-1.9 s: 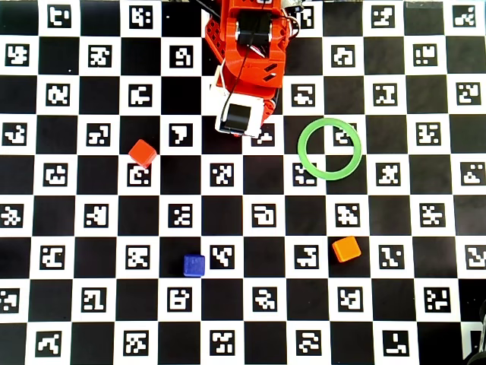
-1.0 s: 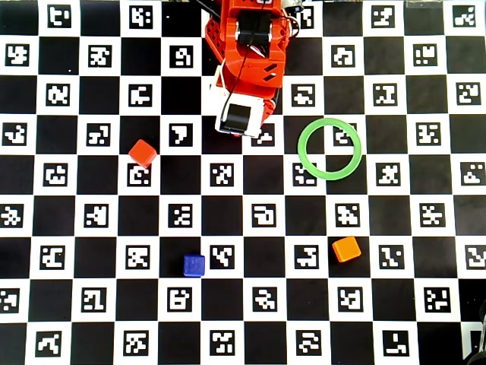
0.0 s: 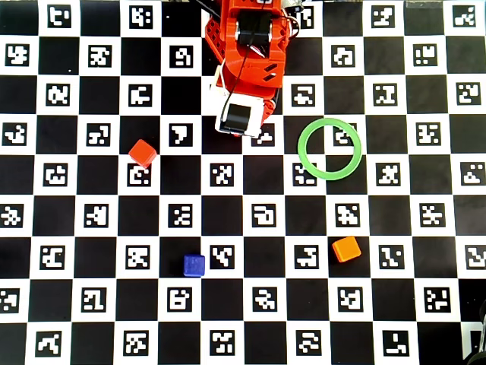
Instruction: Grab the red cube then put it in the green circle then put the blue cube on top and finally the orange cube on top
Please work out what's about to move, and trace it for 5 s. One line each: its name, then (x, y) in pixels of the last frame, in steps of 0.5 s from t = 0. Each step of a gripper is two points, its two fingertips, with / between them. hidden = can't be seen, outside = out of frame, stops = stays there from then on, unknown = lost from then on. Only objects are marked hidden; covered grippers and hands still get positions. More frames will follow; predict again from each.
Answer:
red robot gripper: (235, 135)/(239, 135) (236, 135)/(240, 136) (236, 135)/(240, 136) (237, 135)/(241, 136) (237, 120)/(241, 124) (215, 131)/(213, 140) (174, 130)/(164, 150) (155, 133)/(140, 159) (152, 139)/(132, 168) (150, 144)/(126, 176) (150, 146)/(126, 177)

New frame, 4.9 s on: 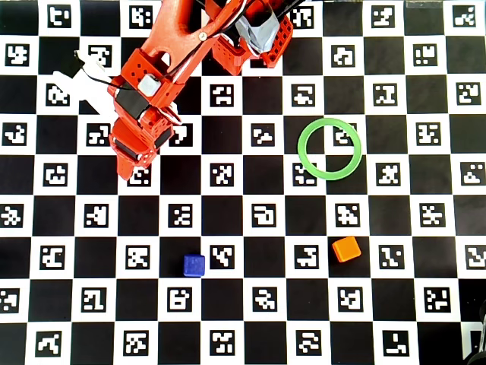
red cube: (143, 154) (143, 154) (146, 152) (171, 160) (197, 169) (273, 154) (337, 143) (350, 147) (341, 148) (332, 149) (328, 148)
red robot gripper: (150, 146)/(125, 179) (151, 145)/(131, 170) (153, 144)/(138, 161) (177, 152)/(166, 172) (200, 160)/(194, 183) (273, 144)/(272, 168) (335, 133)/(339, 157) (348, 137)/(353, 161) (340, 138)/(344, 163) (332, 139)/(335, 164) (331, 139)/(333, 165)

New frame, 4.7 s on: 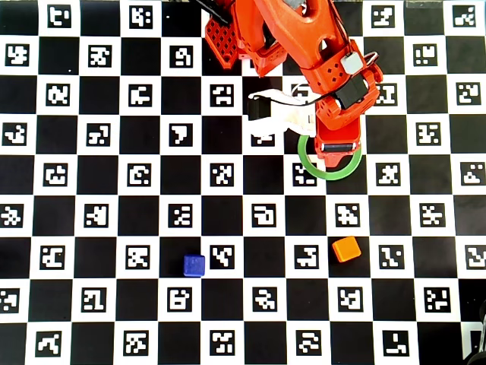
red robot gripper: (329, 140)/(331, 164) (332, 138)/(334, 166) (335, 136)/(337, 168) (333, 141)/(333, 176) (306, 172)/(306, 209) (279, 202)/(279, 242) (252, 221)/(250, 261) (224, 239)/(222, 281) (197, 257)/(194, 300) (198, 258)/(196, 298) (197, 257)/(195, 293)

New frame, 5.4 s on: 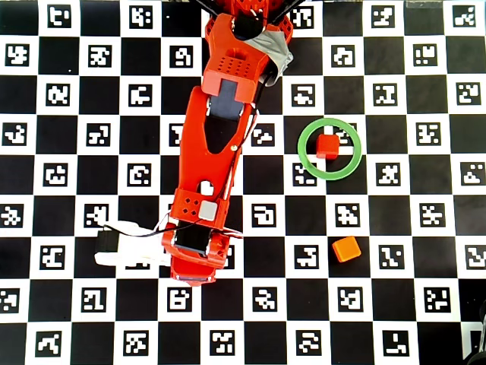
blue cube: hidden hidden hidden (264, 194) (288, 169) (318, 149) (326, 145) (329, 144) (332, 142) stops
red robot gripper: (197, 256)/(194, 281) (197, 254)/(194, 277) (210, 238)/(206, 262) (256, 194)/(253, 220) (291, 161)/(287, 187) (320, 141)/(320, 167) (328, 137)/(330, 162) (331, 135)/(334, 161) (334, 134)/(337, 159) stops

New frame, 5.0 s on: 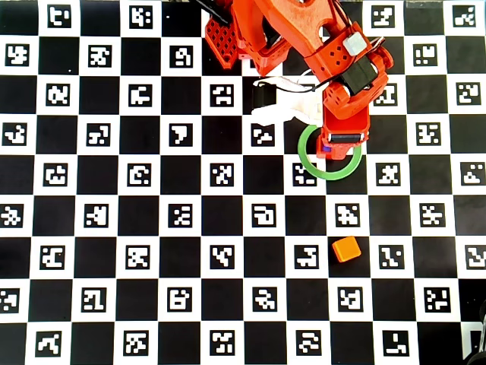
red robot gripper: (336, 132)/(339, 157) (337, 128)/(338, 167) (353, 139)/(358, 180) (369, 158)/(379, 199) (371, 196)/(384, 234) (370, 228)/(386, 264) (357, 235)/(373, 272) (347, 241)/(361, 277) (346, 240)/(356, 266) (345, 239)/(352, 261) (346, 214)/(354, 237)

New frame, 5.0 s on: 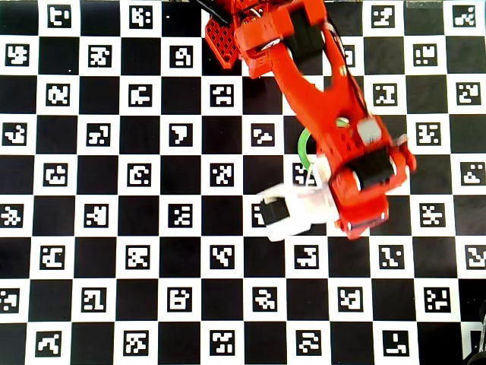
orange cube: hidden (327, 167) (320, 152) (326, 139) (333, 135) (336, 135) stops
red robot gripper: (346, 214)/(354, 237) (333, 172)/(337, 199) (322, 141)/(319, 168) (327, 129)/(327, 155) (333, 125)/(335, 151) (336, 125)/(340, 152) (340, 125)/(345, 152) (340, 125)/(345, 151) (339, 124)/(345, 152) (341, 123)/(347, 157) (341, 122)/(346, 160)

